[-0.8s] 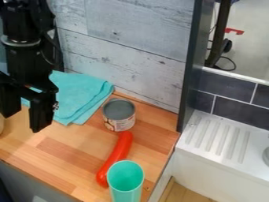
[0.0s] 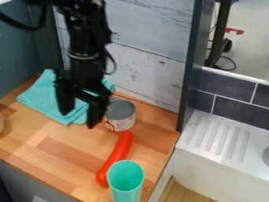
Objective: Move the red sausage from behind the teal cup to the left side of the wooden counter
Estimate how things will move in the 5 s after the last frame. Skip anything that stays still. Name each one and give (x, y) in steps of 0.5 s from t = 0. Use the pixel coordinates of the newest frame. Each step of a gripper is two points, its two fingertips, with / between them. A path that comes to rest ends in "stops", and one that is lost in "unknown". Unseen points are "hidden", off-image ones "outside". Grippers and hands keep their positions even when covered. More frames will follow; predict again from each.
red sausage: (116, 158) (116, 158) (116, 158) (116, 158) (116, 158) (94, 157) (59, 156) (42, 153) (25, 150) (18, 148) (19, 146)
black robot gripper: (66, 114)/(90, 128) (80, 125)/(105, 139) (95, 136)/(120, 150) (103, 151)/(127, 163) (105, 162)/(126, 170) (86, 159)/(104, 167) (52, 156)/(71, 164) (33, 155)/(54, 160) (15, 154)/(36, 155) (9, 148)/(31, 147) (12, 139)/(36, 138)

